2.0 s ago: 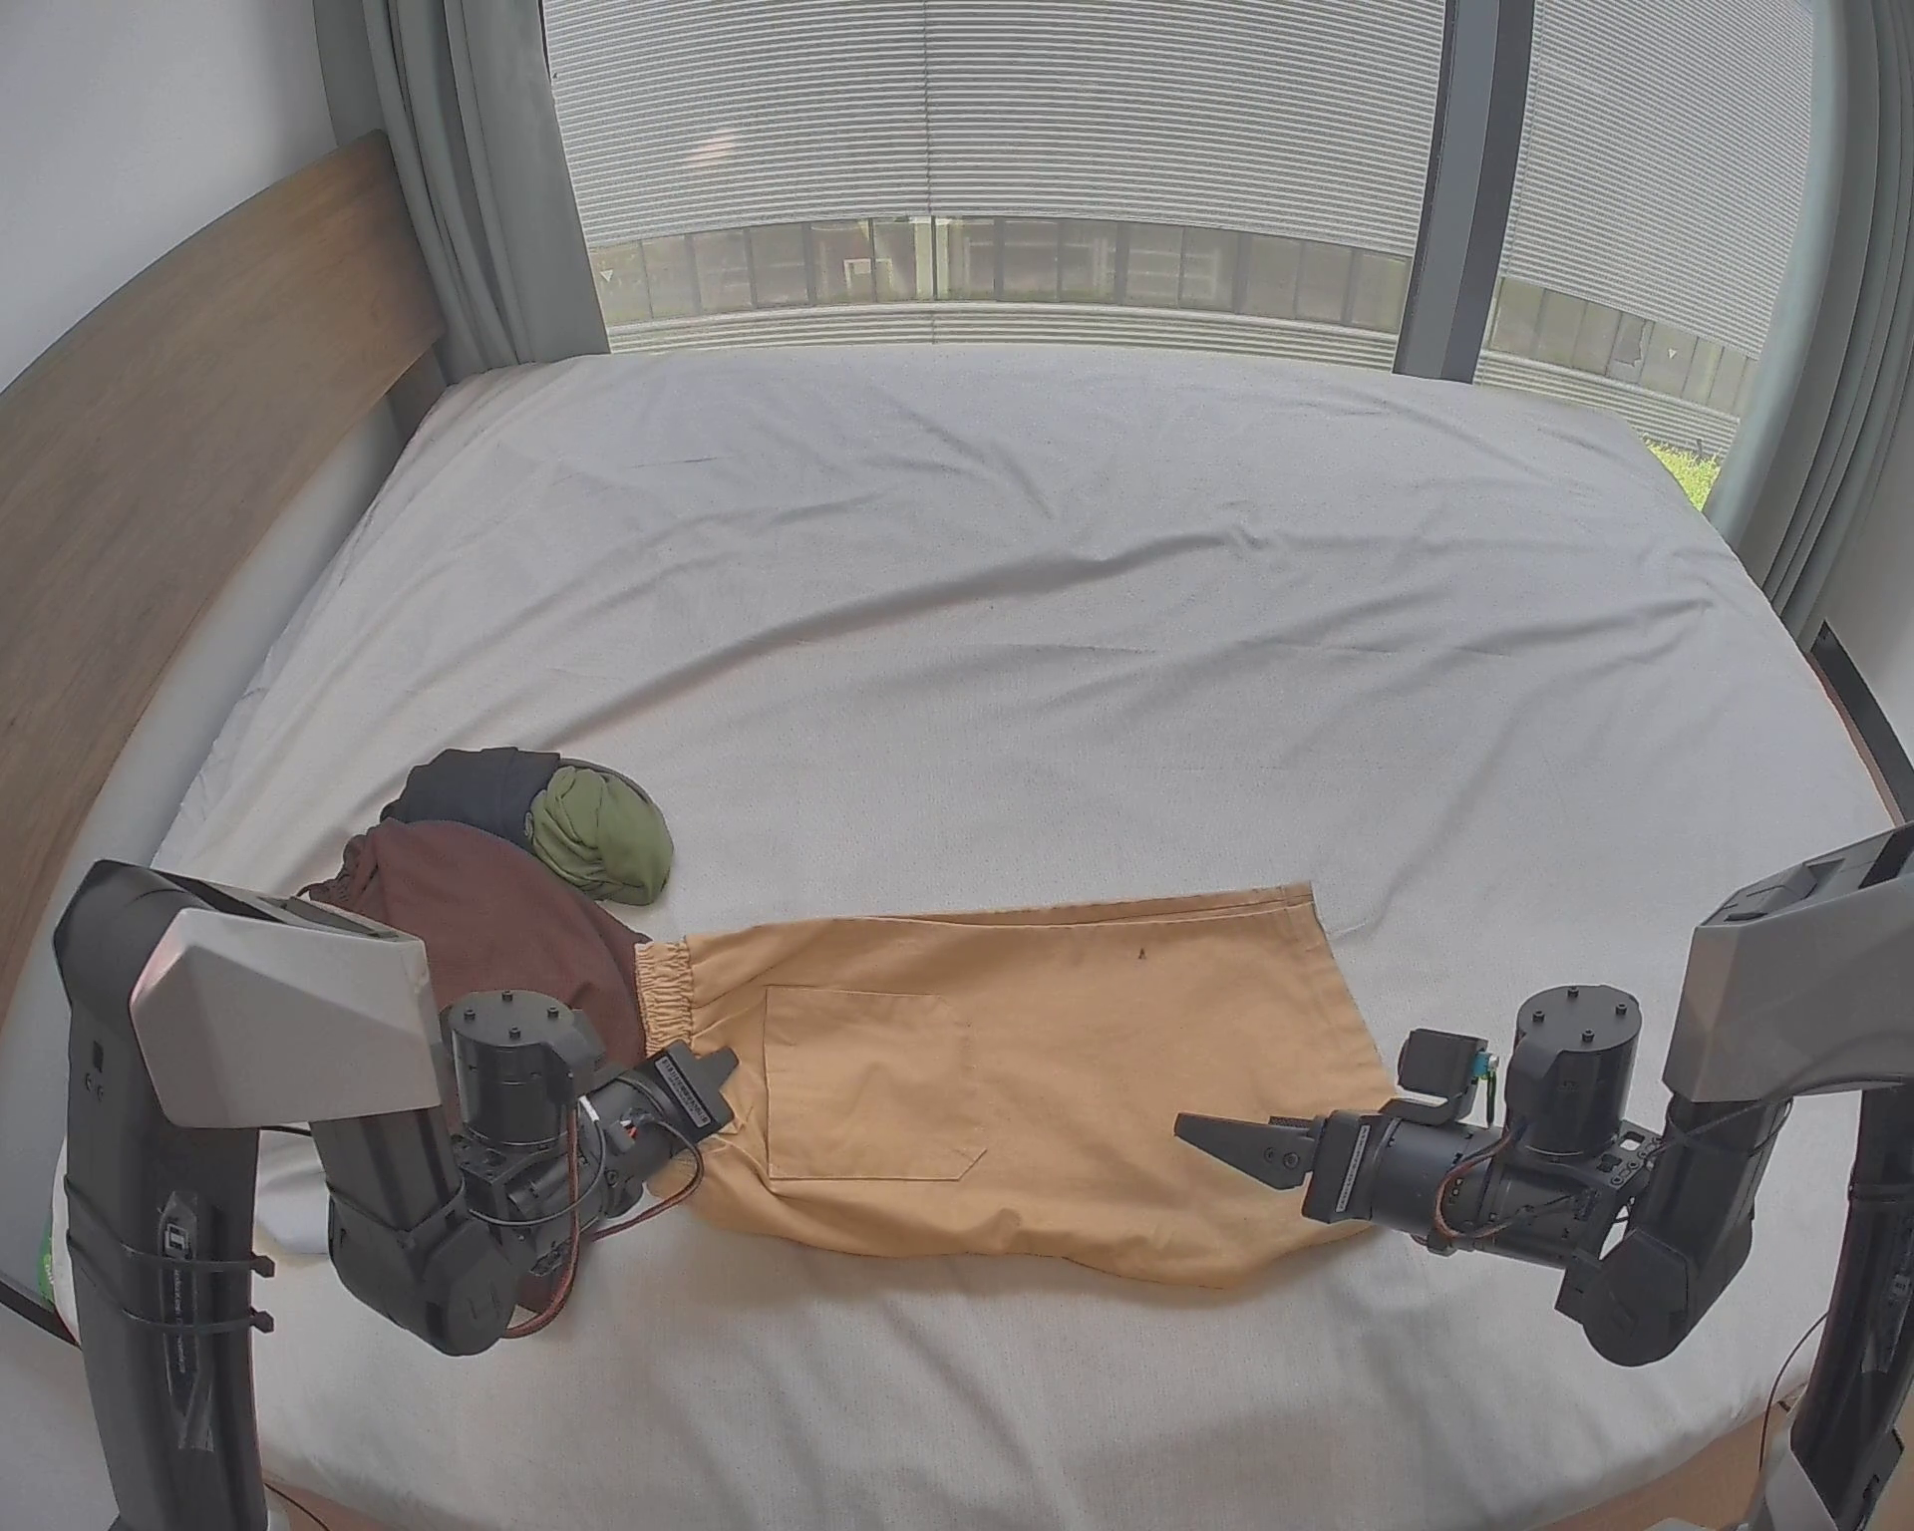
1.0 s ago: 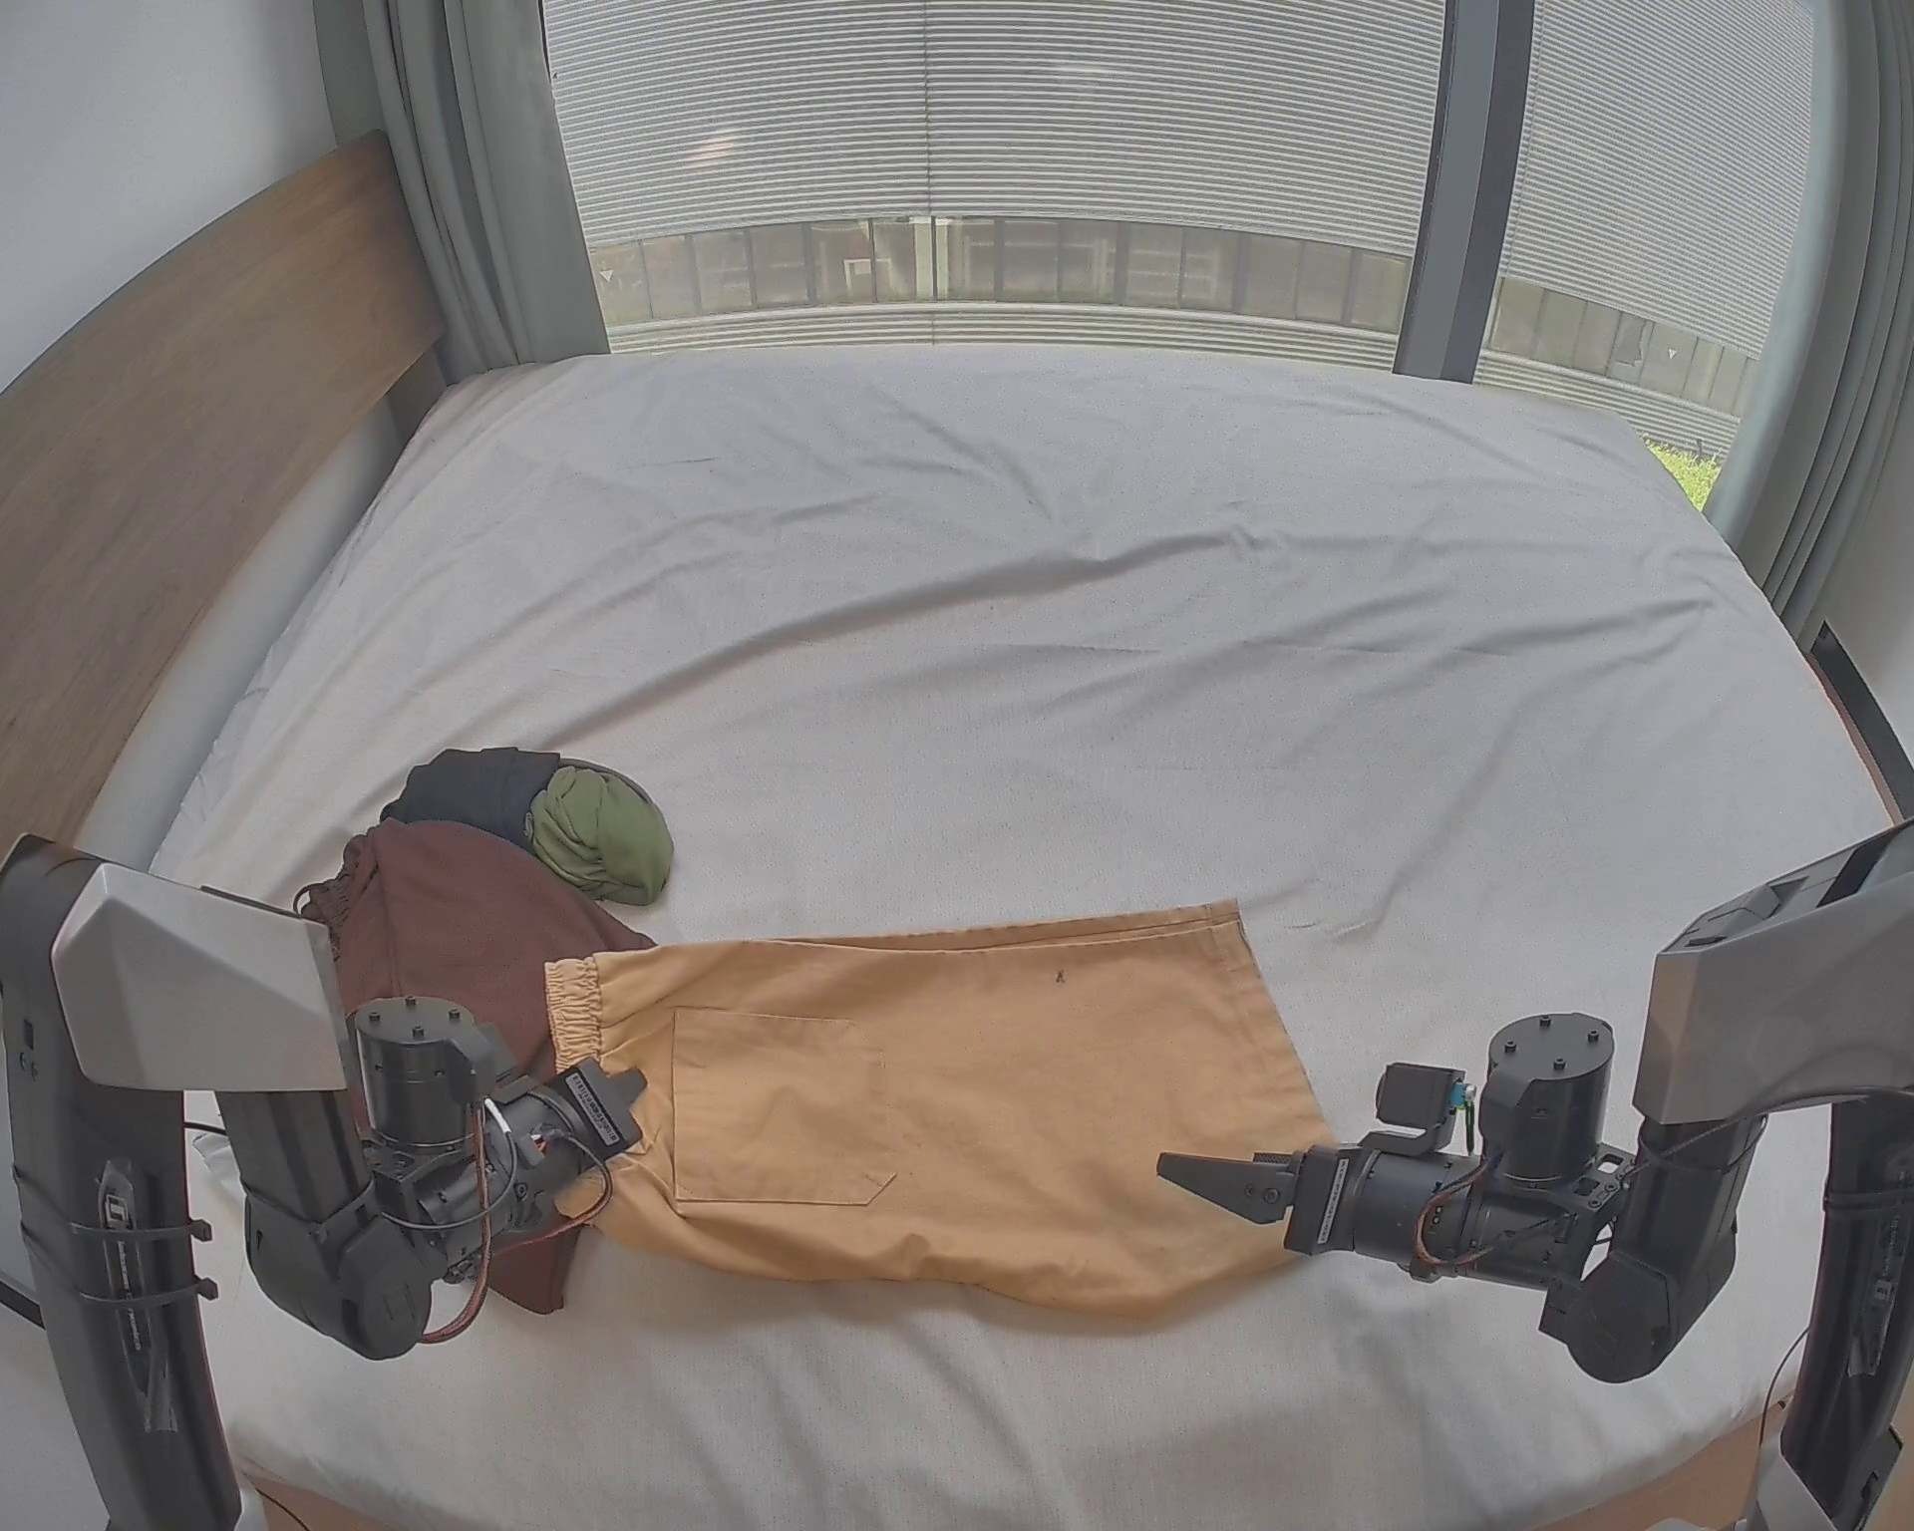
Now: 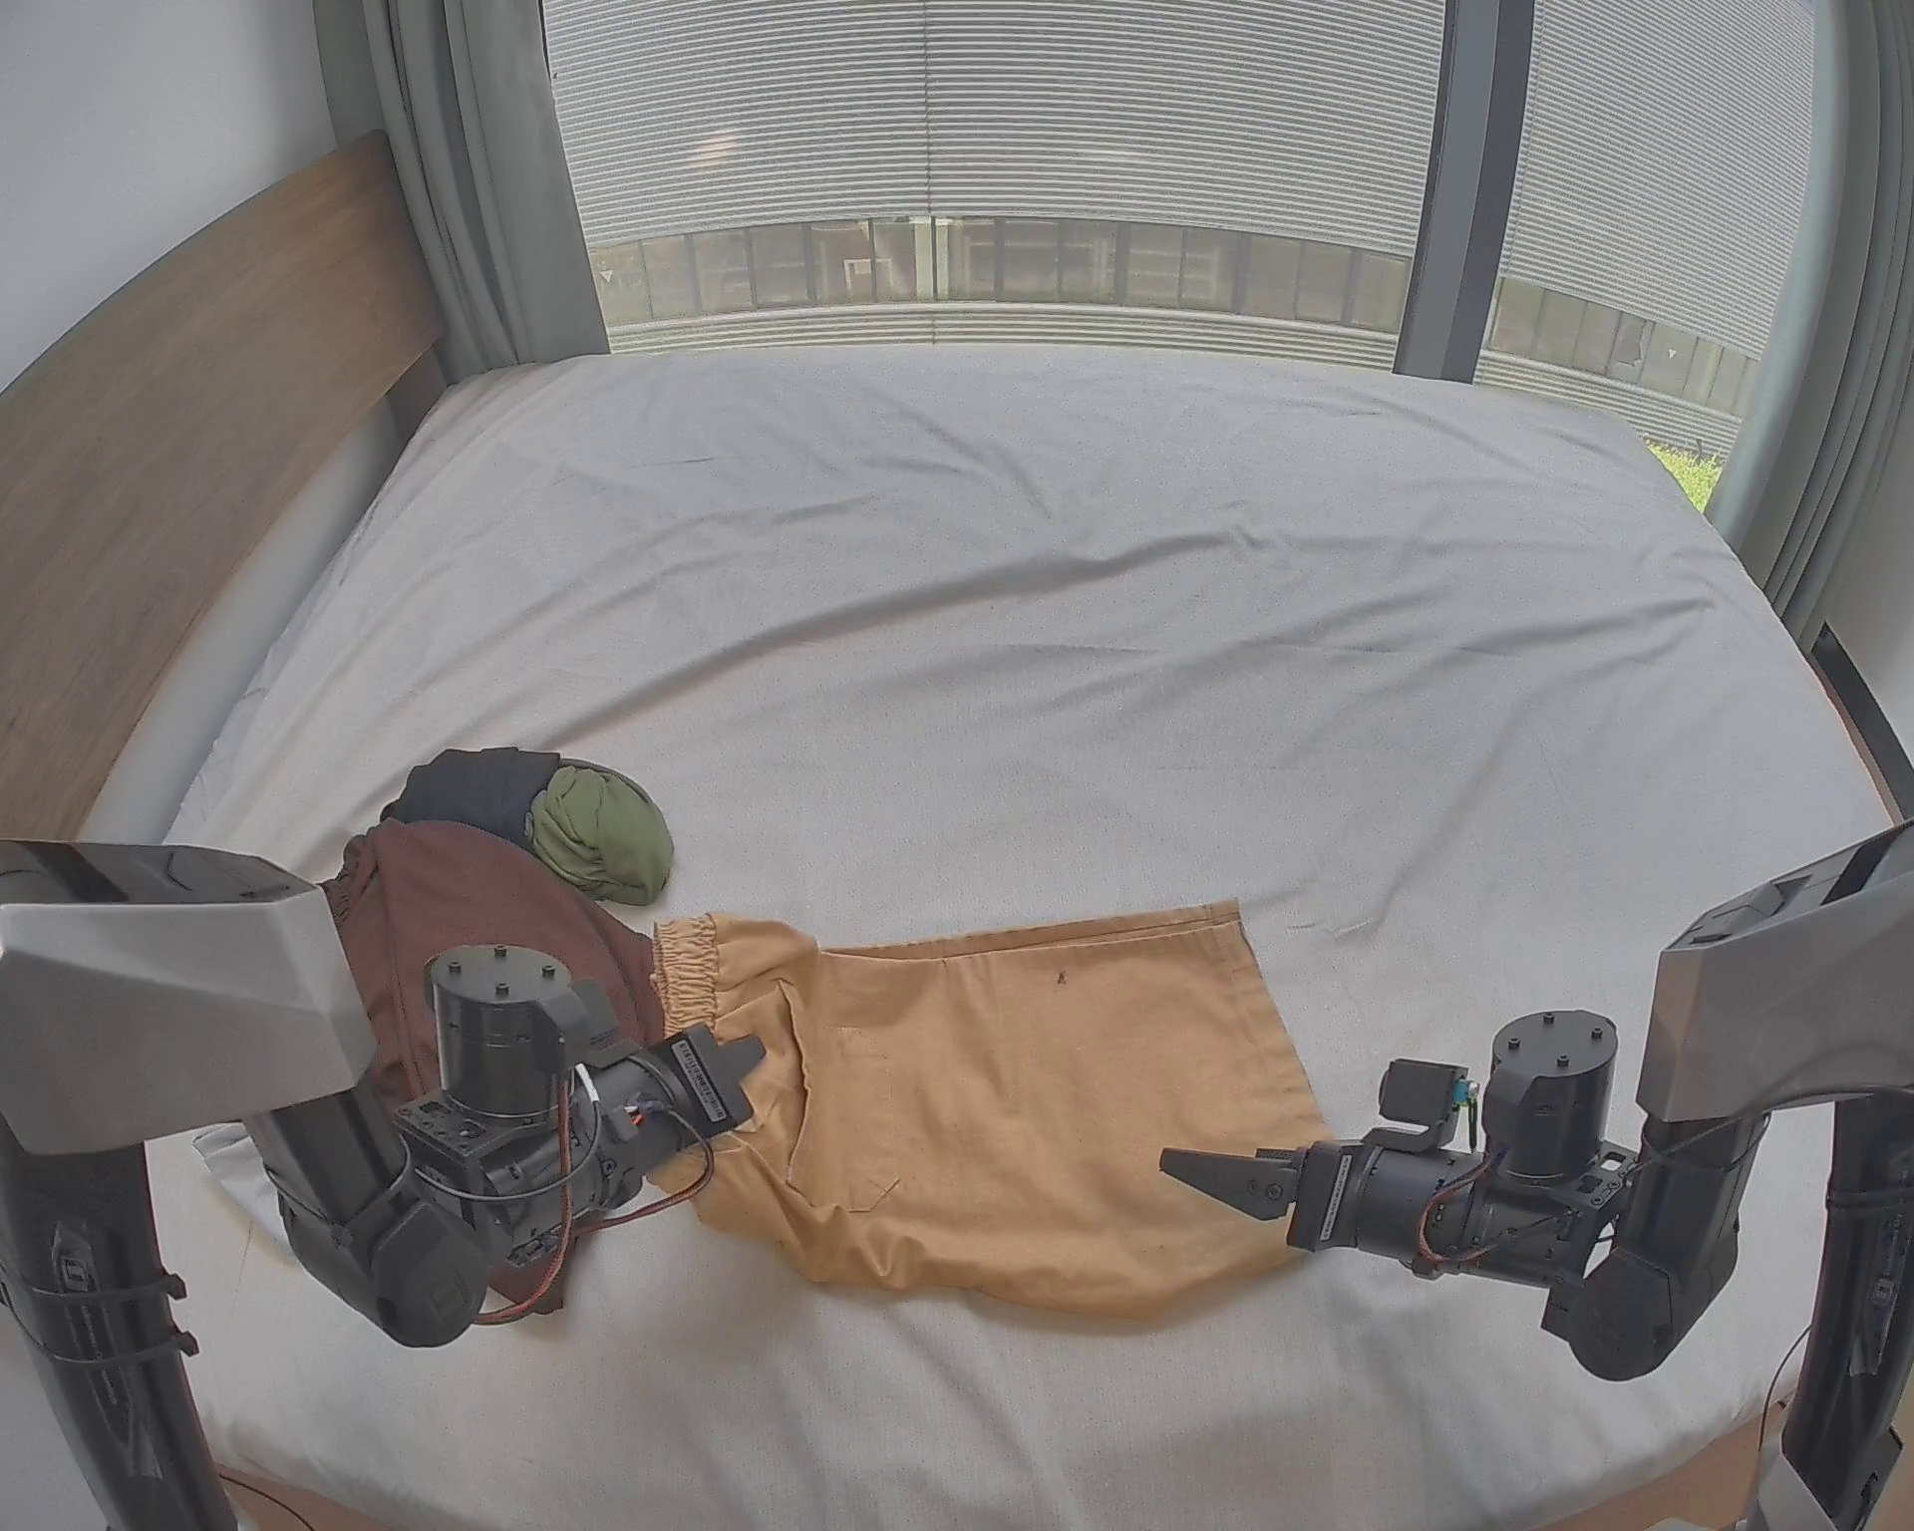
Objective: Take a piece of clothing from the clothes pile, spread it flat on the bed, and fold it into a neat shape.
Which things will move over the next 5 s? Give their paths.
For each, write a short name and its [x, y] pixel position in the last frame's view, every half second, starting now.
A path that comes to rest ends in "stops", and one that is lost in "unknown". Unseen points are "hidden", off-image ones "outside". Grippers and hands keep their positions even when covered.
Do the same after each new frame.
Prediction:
tan shorts: [1002, 1106] [1040, 1104] [1078, 1102] [1109, 1100] [1126, 1102] stops
robot's left gripper: [727, 1059] [831, 1020] [938, 974] [1056, 988] [1131, 1009] [1170, 1014] [1175, 1009] [1120, 1031] [976, 1014] [770, 1041] [567, 1042]
robot's right gripper: [1252, 1157] [1263, 1138] [1287, 1102] [1313, 1063] [1333, 1034] [1342, 1023] [1345, 1017] [1341, 1025] [1325, 1048] [1306, 1076] [1307, 1089]

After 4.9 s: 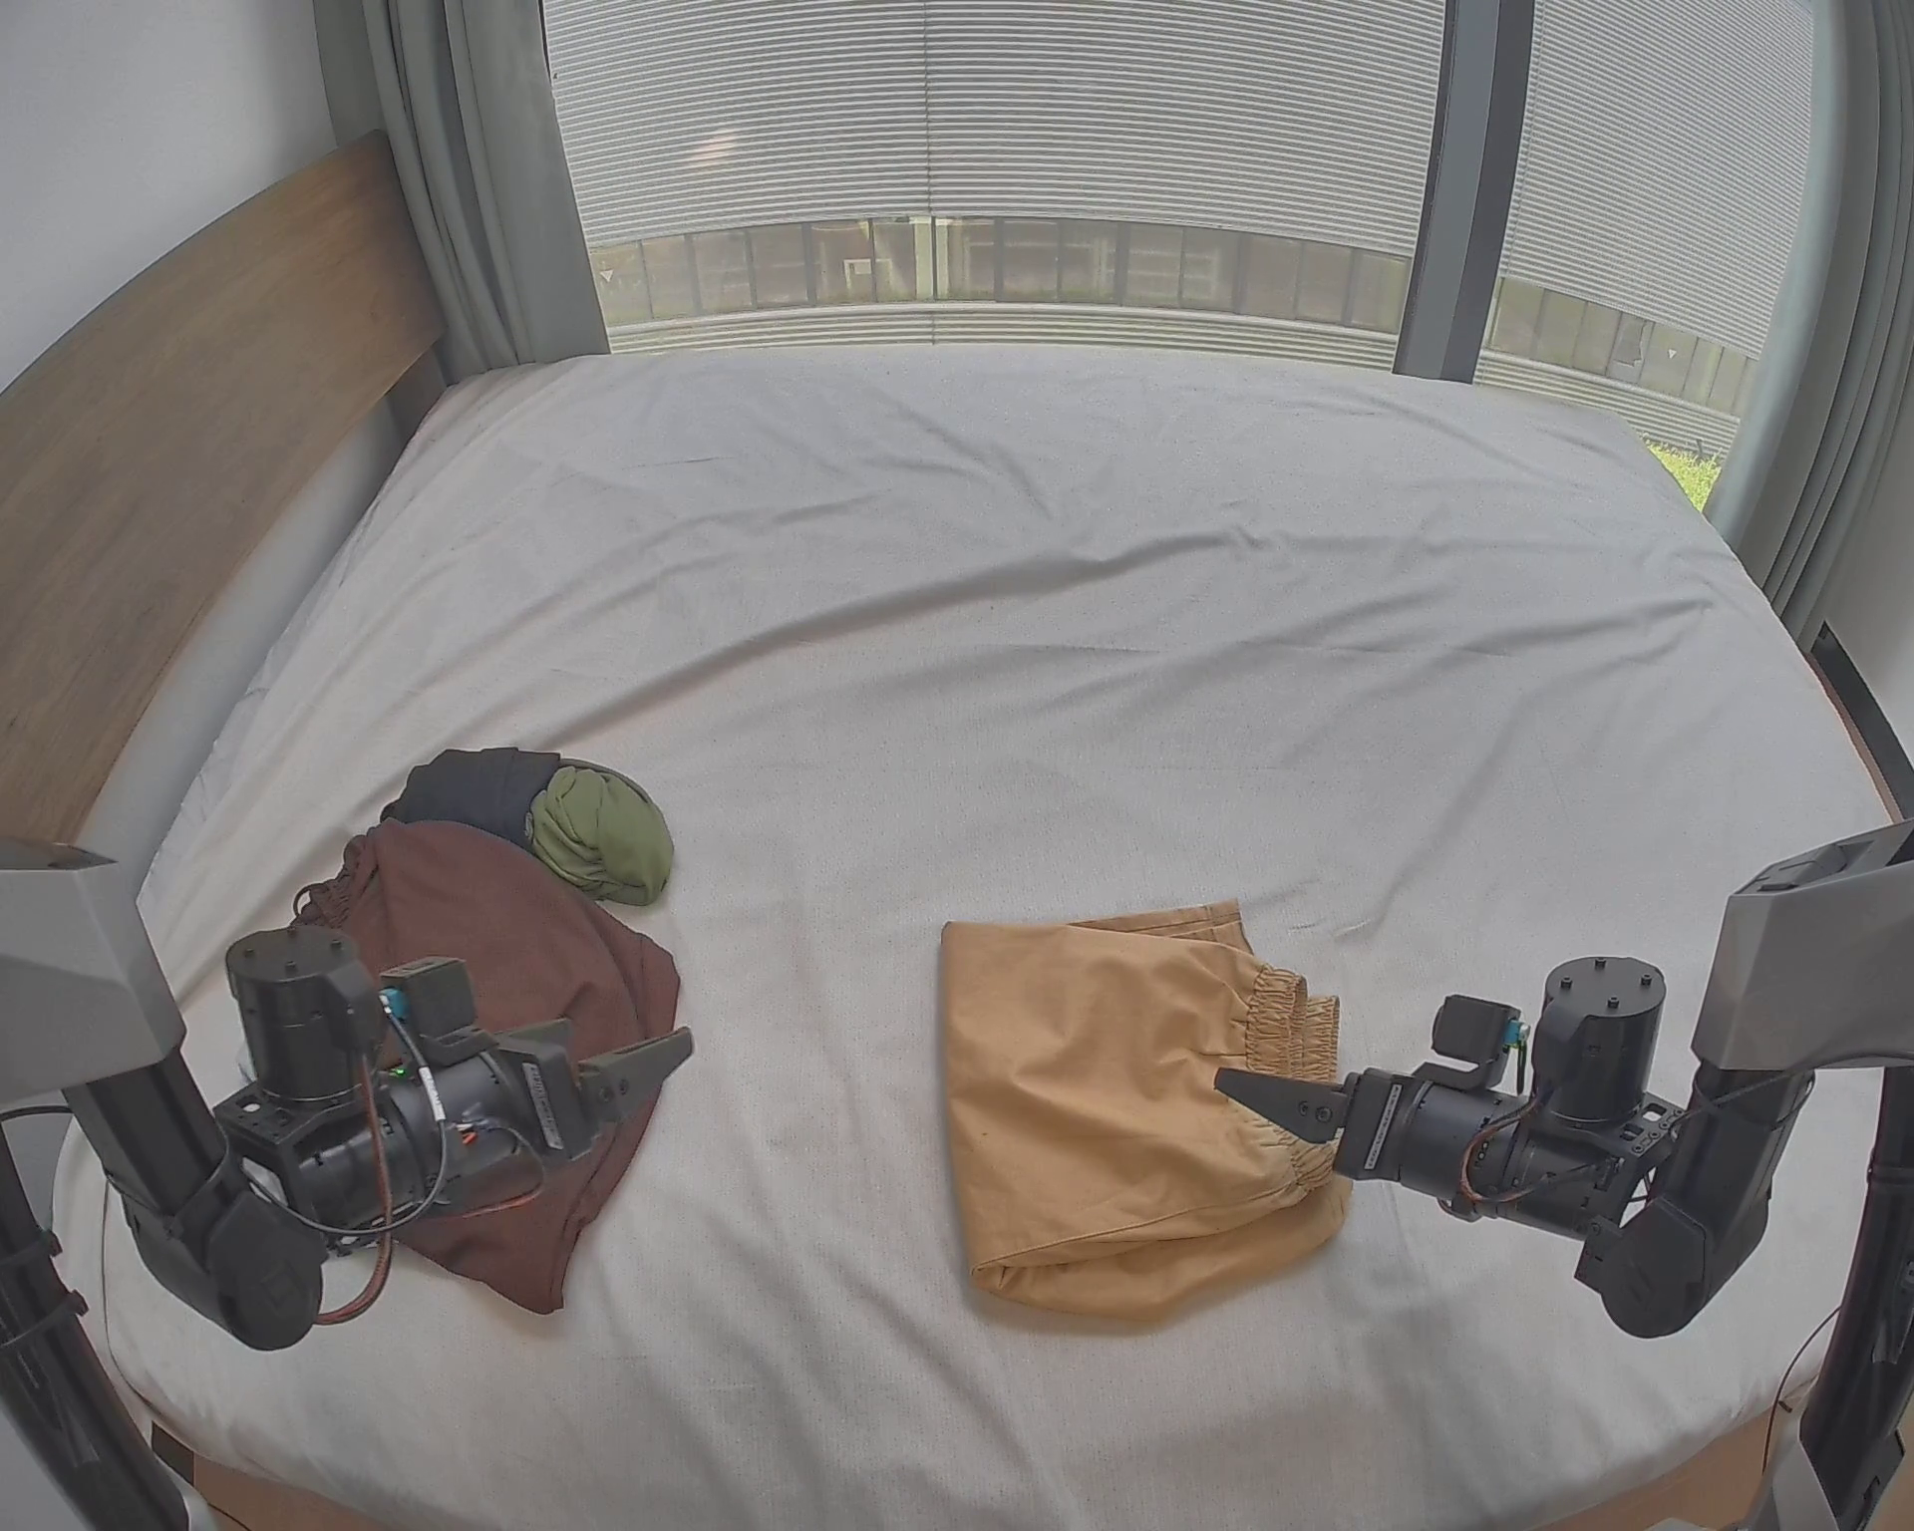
tan shorts: [1133, 1112] [1133, 1112] [1133, 1112] [1133, 1112] [1133, 1112] [1133, 1112] [1129, 1110] [1127, 1085] [1125, 1054] [1124, 1008] [1122, 904]
robot's left gripper: [596, 1043] [529, 1115] [536, 1150] [543, 1160] [544, 1159] [547, 1161] [547, 1160] [543, 1155] stops
robot's right gripper: [1304, 1085] [1348, 1114] [1344, 1143] [1299, 1163] [1248, 1176] [1249, 1170] [1249, 1177] [1227, 1176] [1227, 1068] [1225, 974] [1208, 827]

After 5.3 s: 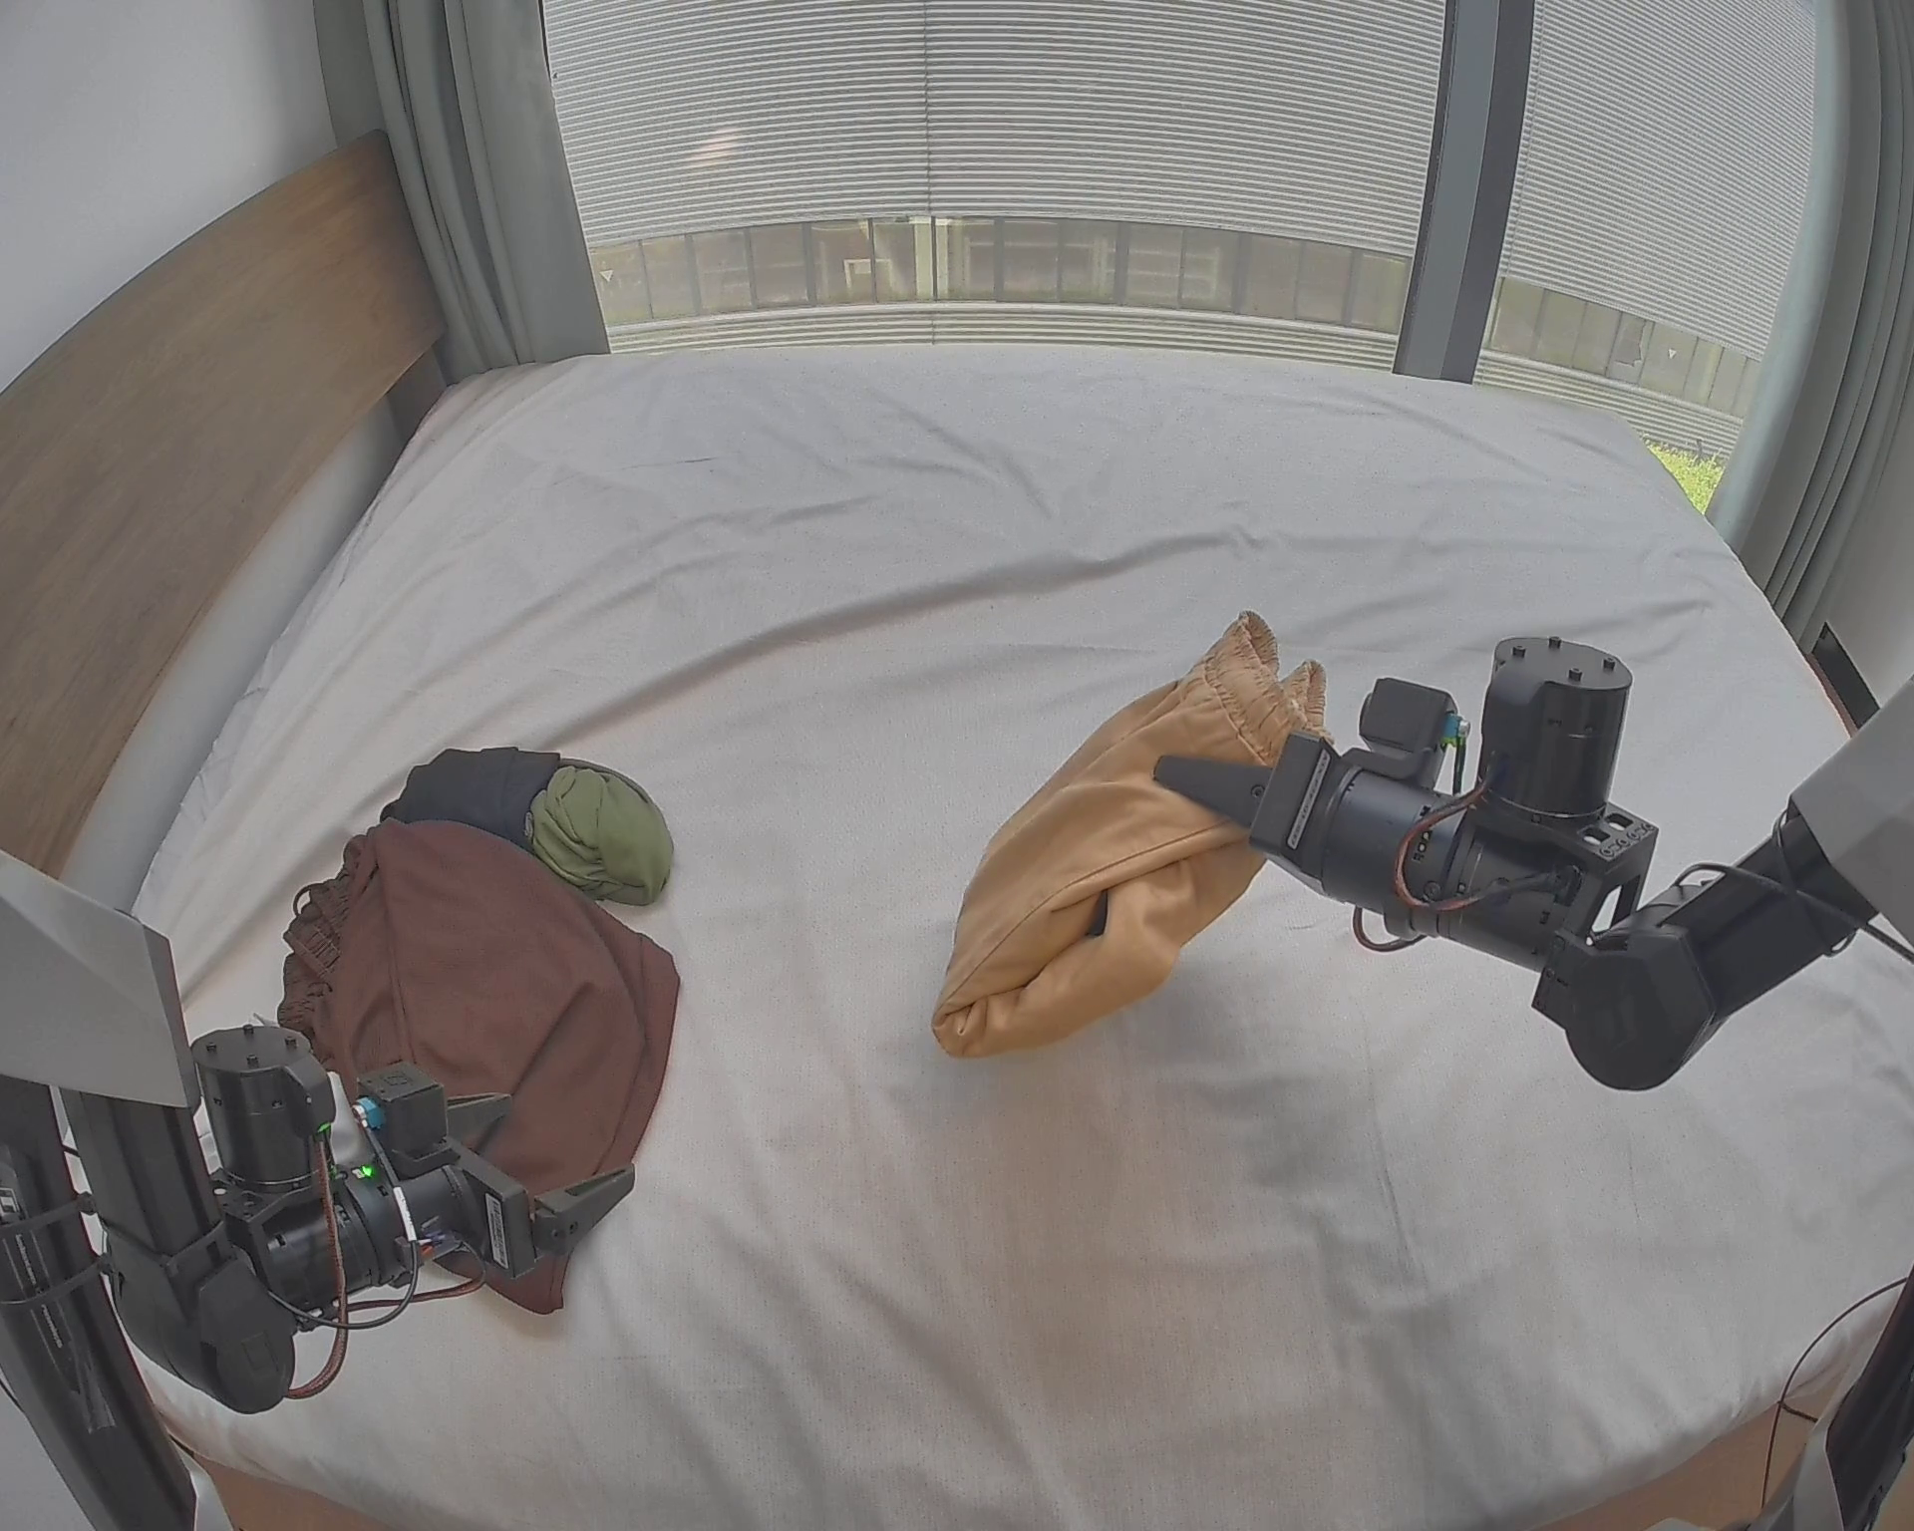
tan shorts: [1119, 843] [1115, 762] [1088, 712] [1053, 676] [1041, 876] [1047, 889] [1053, 889] [1077, 890] [1092, 897] stops
robot's right gripper: [1206, 776] [1205, 693] [1169, 641] [1124, 605] [1099, 896] [1131, 1054] [1136, 1024] [1212, 1036] [1284, 1063] [1337, 1002] [1543, 1017]

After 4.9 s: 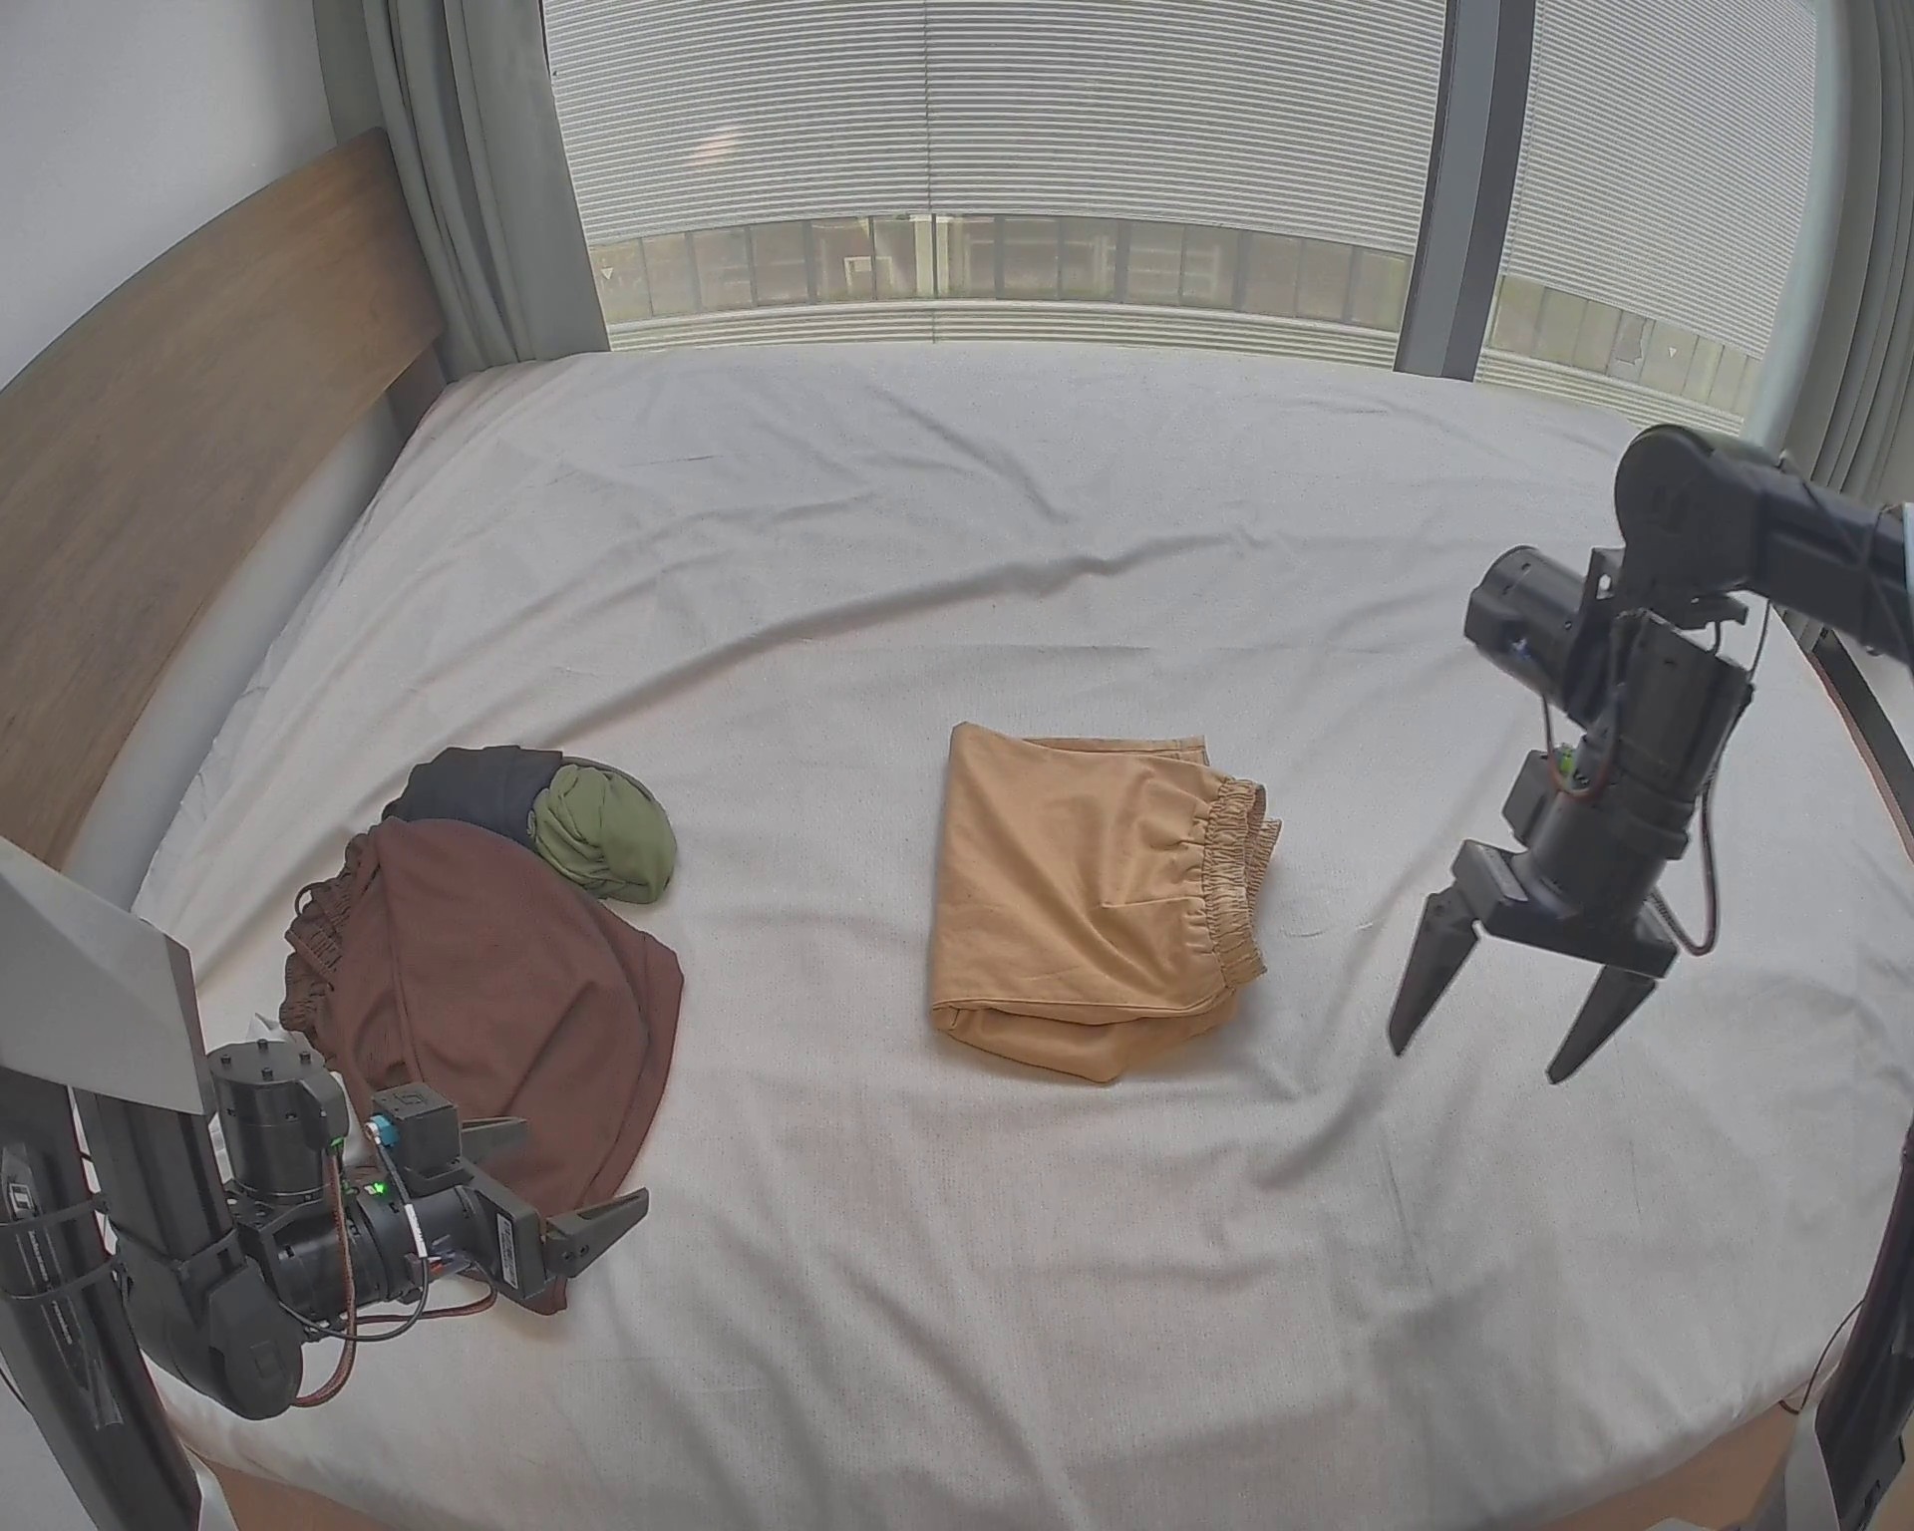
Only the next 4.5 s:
robot's left gripper: [553, 1170] [555, 1171] [557, 1171] [544, 1158] [495, 1157] [377, 1301] [292, 1455] [191, 1387] [131, 1354] [132, 1356]
robot's right gripper: [1493, 1023] [1721, 884] [1878, 651] [1779, 868] [1672, 1135] [1689, 1218] [1796, 1253] [1872, 1265] stops

